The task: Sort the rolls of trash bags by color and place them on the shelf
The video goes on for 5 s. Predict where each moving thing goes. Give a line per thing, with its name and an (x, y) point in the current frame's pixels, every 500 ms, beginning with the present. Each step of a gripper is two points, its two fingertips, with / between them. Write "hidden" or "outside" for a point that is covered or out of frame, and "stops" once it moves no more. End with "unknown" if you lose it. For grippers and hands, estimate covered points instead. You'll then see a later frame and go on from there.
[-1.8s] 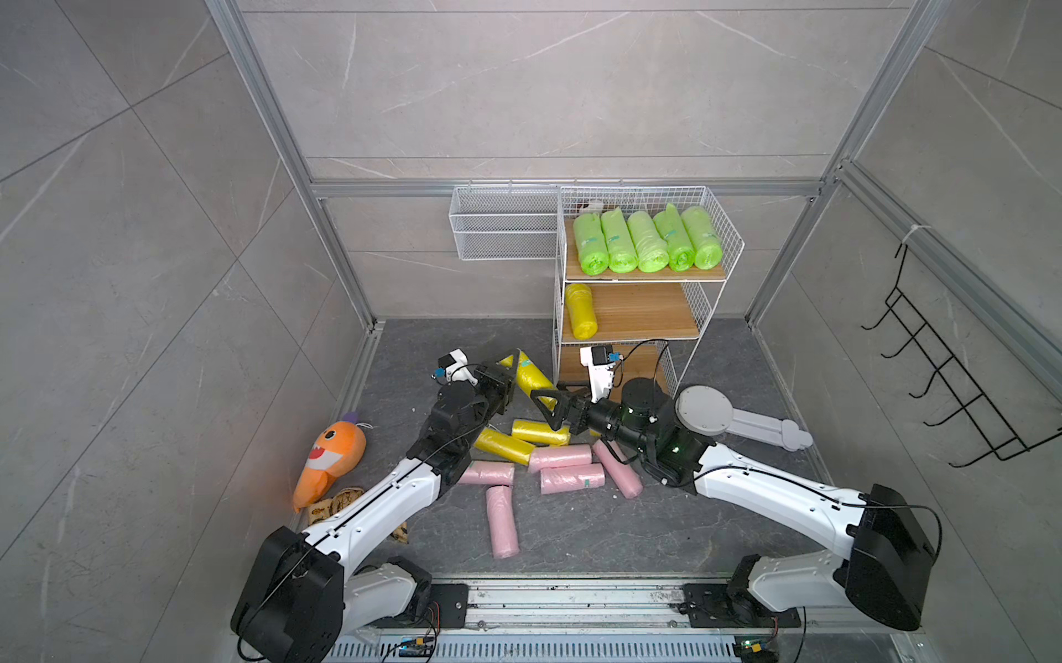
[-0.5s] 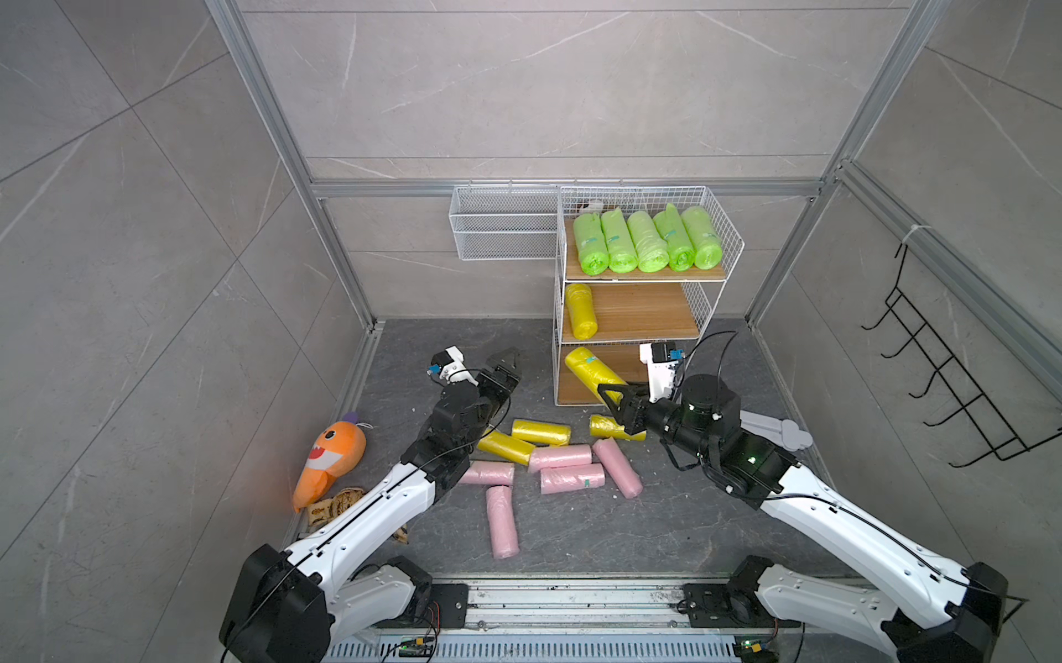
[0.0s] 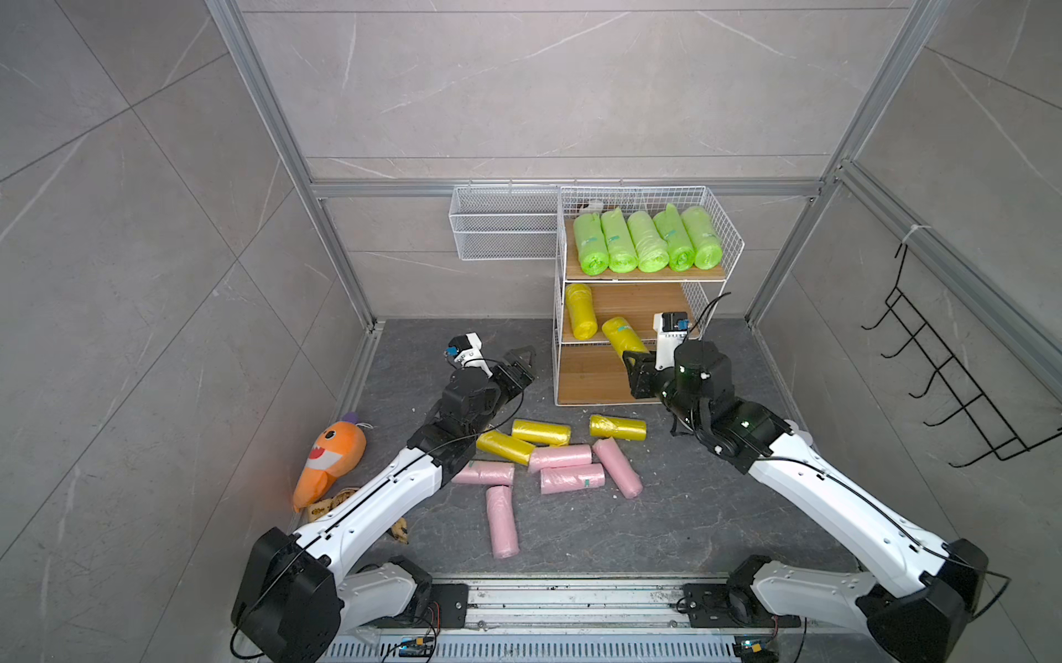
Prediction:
yellow trash bag roll: (627, 343) (619, 322) (607, 310) stops
robot's left gripper: (512, 367)/(534, 349) (517, 369)/(540, 352) (517, 370)/(540, 353) (516, 371)/(539, 354) (518, 373)/(541, 357) (518, 374)/(541, 357) (513, 386)/(539, 370) (456, 440)/(487, 421) (472, 443)/(499, 423) (488, 431)/(508, 417) (492, 430)/(506, 423)
robot's right gripper: (625, 354)/(641, 353) (615, 331)/(630, 331) (602, 322)/(619, 322) (597, 317)/(624, 317) (612, 325)/(638, 324) (608, 333)/(623, 332) (602, 332)/(624, 330) (624, 339)/(654, 335) (624, 354)/(653, 351) stops

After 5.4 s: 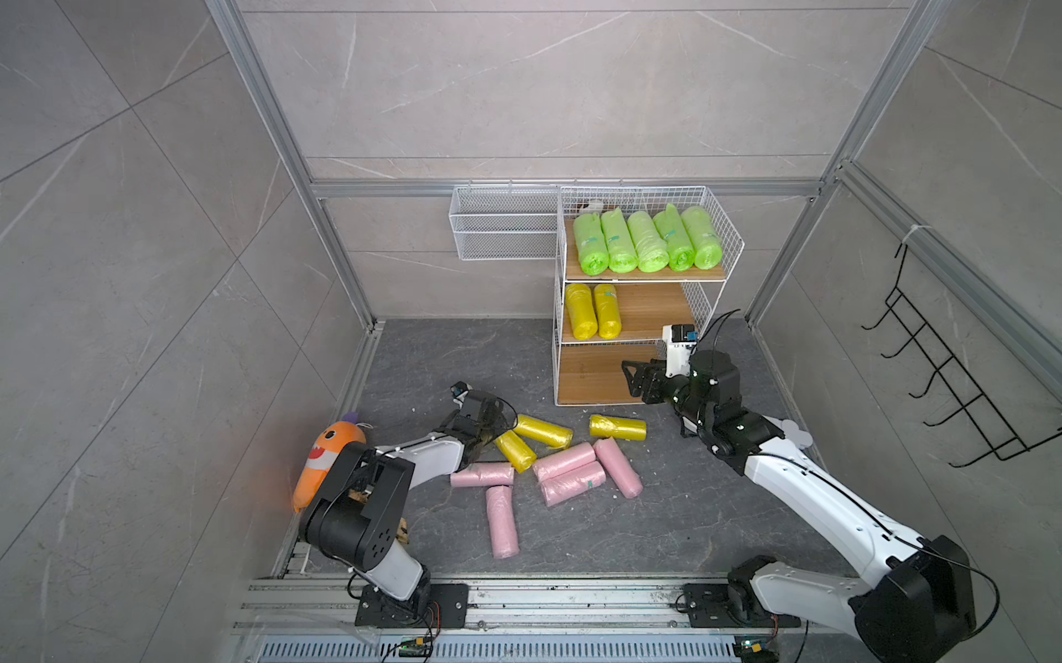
yellow trash bag roll: (513, 448) (513, 418) (526, 406) (534, 399) (540, 398) (586, 381) (654, 340) (655, 323) (642, 314) (631, 307) (634, 310)
robot's left gripper: (488, 424)/(498, 417) (487, 398)/(493, 390) (505, 385)/(509, 377) (509, 382)/(513, 374) (507, 385)/(516, 364) (493, 375)/(512, 354) (504, 364)/(529, 350) (510, 368)/(534, 355) stops
robot's right gripper: (623, 364)/(651, 362) (564, 406)/(589, 397) (532, 423)/(558, 413) (530, 414)/(550, 408) (536, 411)/(548, 407) (589, 399)/(603, 395) (651, 359)/(670, 357) (651, 339)/(669, 338) (635, 329)/(653, 329) (624, 322)/(645, 321) (630, 328)/(663, 326)

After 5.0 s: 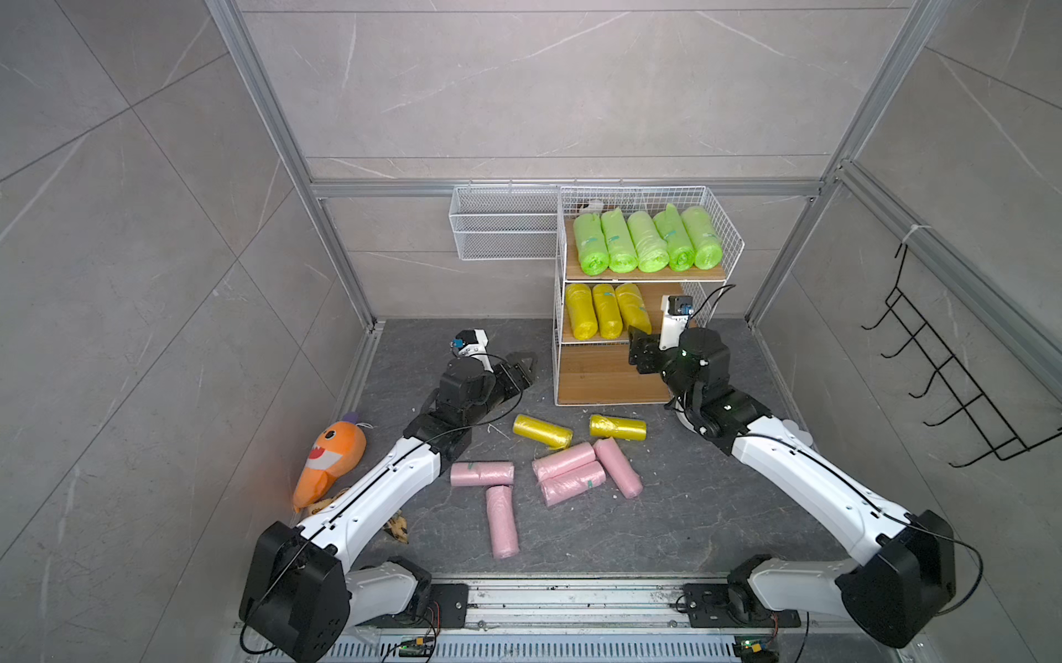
yellow trash bag roll: (543, 431) (543, 431) (543, 431) (543, 431) (543, 431) (545, 431) (549, 431) (550, 430) (541, 431) (528, 402) (519, 380)
robot's left gripper: (513, 371)/(537, 357) (515, 371)/(538, 357) (515, 373)/(538, 358) (515, 379)/(539, 365) (510, 408)/(537, 393) (511, 438)/(538, 421) (523, 424)/(546, 411) (532, 414)/(544, 406) (521, 413)/(531, 404) (488, 377)/(496, 367) (494, 366)/(499, 354)
robot's right gripper: (630, 328)/(663, 326) (646, 332)/(664, 331) (636, 332)/(649, 331) (630, 327)/(644, 326) (639, 323)/(665, 322) (644, 337)/(672, 335) (643, 344)/(671, 342) (643, 344)/(671, 343) (646, 351)/(674, 350) (610, 381)/(637, 373) (545, 417)/(570, 401)

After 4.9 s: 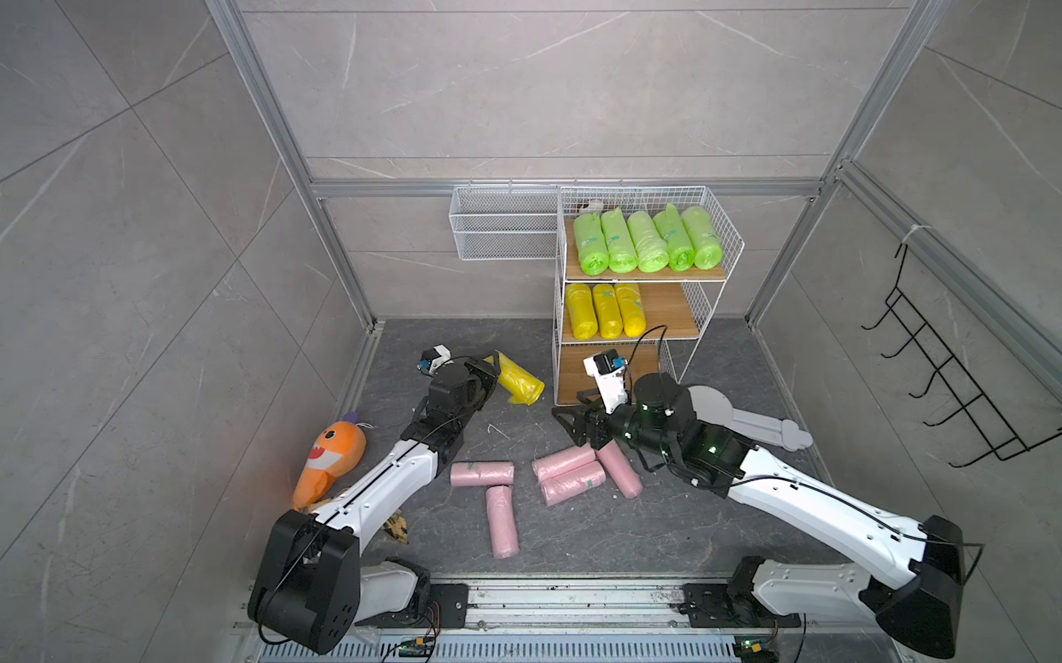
yellow trash bag roll: (518, 380) (526, 383) (528, 382) (529, 383) (583, 369) (636, 356) (677, 341) (675, 324) (667, 316) (659, 310) (654, 307)
robot's left gripper: (492, 365)/(497, 353) (502, 371)/(505, 358) (506, 373)/(507, 360) (506, 373)/(508, 358) (499, 381)/(509, 359) (507, 380)/(520, 361) stops
robot's right gripper: (554, 410)/(579, 395) (531, 416)/(561, 404) (525, 396)/(550, 389) (530, 388)/(540, 386) (594, 374)/(604, 373) (642, 365)/(653, 364) (680, 346)/(694, 345) (674, 328)/(688, 329) (660, 322)/(673, 322) (651, 315)/(668, 316) (644, 314)/(667, 316)

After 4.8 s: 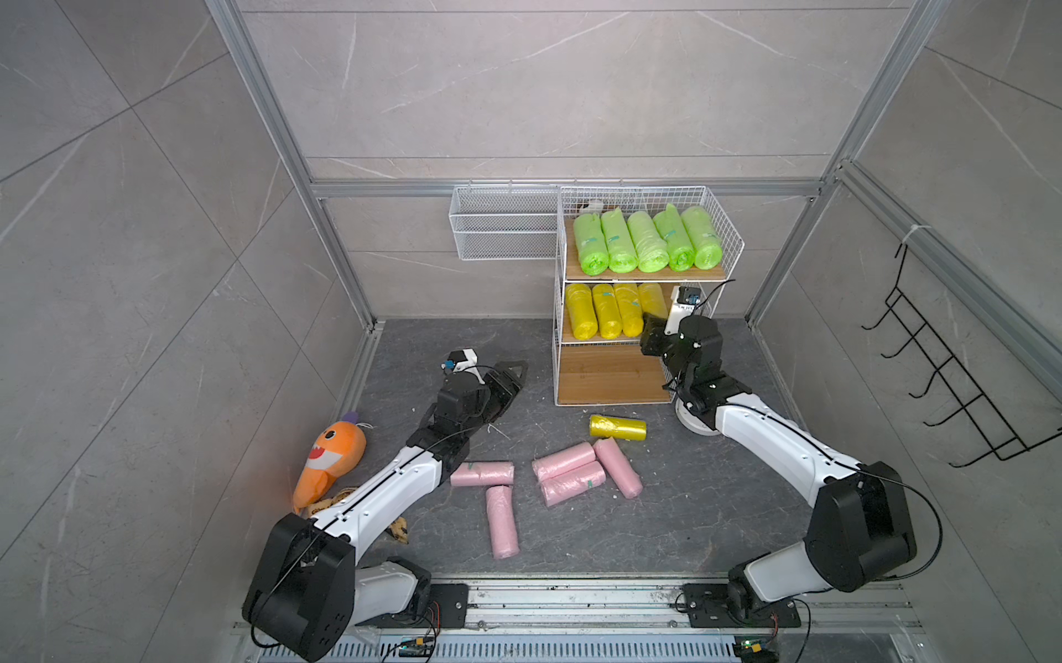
yellow trash bag roll: (617, 428) (617, 428) (617, 428) (617, 428) (619, 428) (626, 424) (623, 425) (620, 426) (620, 428) (620, 422) (619, 403)
robot's left gripper: (514, 384)/(528, 365) (514, 385)/(528, 366) (542, 397)/(562, 382) (574, 415)/(597, 406) (592, 422)/(614, 413) (606, 405)/(628, 395) (585, 416)/(610, 406) (594, 412)/(617, 401) (602, 409)/(613, 402) (604, 412)/(612, 406) (598, 386)/(604, 379)
robot's right gripper: (645, 315)/(666, 316) (655, 310)/(681, 312) (674, 354)/(704, 355) (634, 427)/(658, 429) (633, 427)/(652, 433) (635, 433)/(652, 441) (629, 432)/(641, 440) (624, 436)/(636, 443) (631, 432)/(647, 438) (632, 421)/(653, 428) (632, 411)/(656, 417)

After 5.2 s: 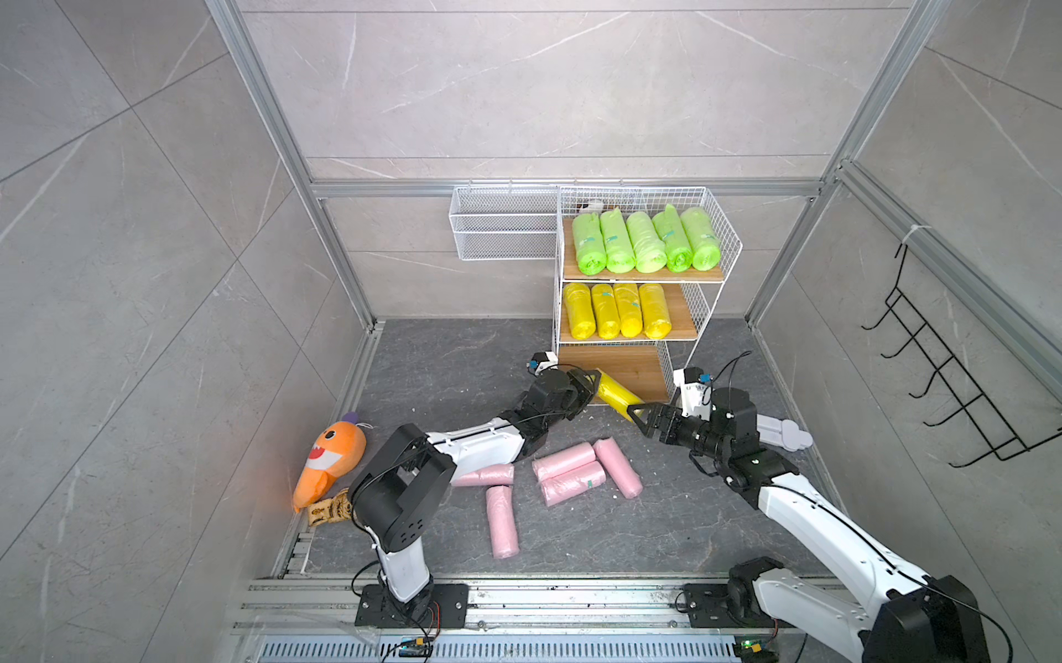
yellow trash bag roll: (619, 396) (617, 391) (618, 392) (630, 383) (653, 357) (671, 337) (690, 318) (691, 311) (685, 311) stops
robot's left gripper: (594, 381)/(600, 373) (591, 377)/(596, 369) (591, 379)/(596, 370) (578, 383)/(592, 363) (551, 378)/(574, 362) (557, 381)/(582, 368) (563, 387)/(587, 375) stops
robot's right gripper: (628, 409)/(651, 413) (616, 403)/(633, 406) (616, 399)/(625, 400) (626, 400)/(637, 400) (673, 356)/(688, 356) (692, 340)/(711, 342) (697, 325)/(716, 328) (685, 319)/(703, 322) (678, 322)/(696, 326) (674, 321)/(696, 325) (684, 321)/(709, 325)

